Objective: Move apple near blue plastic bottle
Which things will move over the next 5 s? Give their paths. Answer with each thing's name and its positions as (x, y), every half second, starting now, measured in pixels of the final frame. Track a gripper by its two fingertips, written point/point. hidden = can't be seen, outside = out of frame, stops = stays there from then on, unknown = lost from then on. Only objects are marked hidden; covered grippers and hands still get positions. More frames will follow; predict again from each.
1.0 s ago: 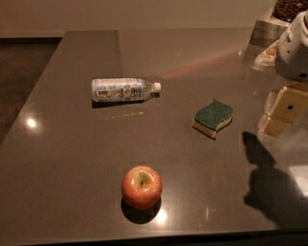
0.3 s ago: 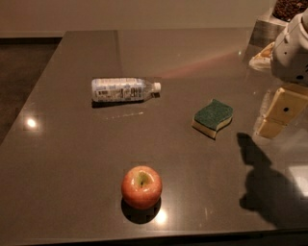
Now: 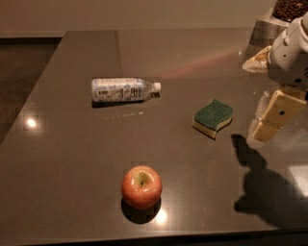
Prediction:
red apple: (141, 187) (141, 187) (141, 187) (141, 187) (141, 187) (141, 187) (141, 187) (141, 187) (141, 187) (139, 189) (144, 161)
robot gripper: (243, 67)/(253, 145) (231, 73)/(243, 154) (219, 81)/(233, 165) (215, 83)/(230, 170) (193, 93)/(211, 185) (170, 108)/(189, 202) (155, 126)/(176, 220) (146, 141)/(166, 229) (135, 159)/(150, 230) (132, 166)/(139, 215) (140, 141)/(142, 184)

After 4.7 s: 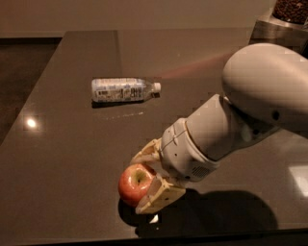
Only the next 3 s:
red apple: (139, 185) (147, 149) (147, 123) (141, 107) (134, 104) (130, 103) (130, 103)
robot gripper: (131, 163)/(138, 211) (144, 130)/(145, 171) (146, 108)/(141, 142) (141, 96)/(133, 123) (135, 94)/(125, 119) (131, 93)/(119, 121) (131, 88)/(112, 131)

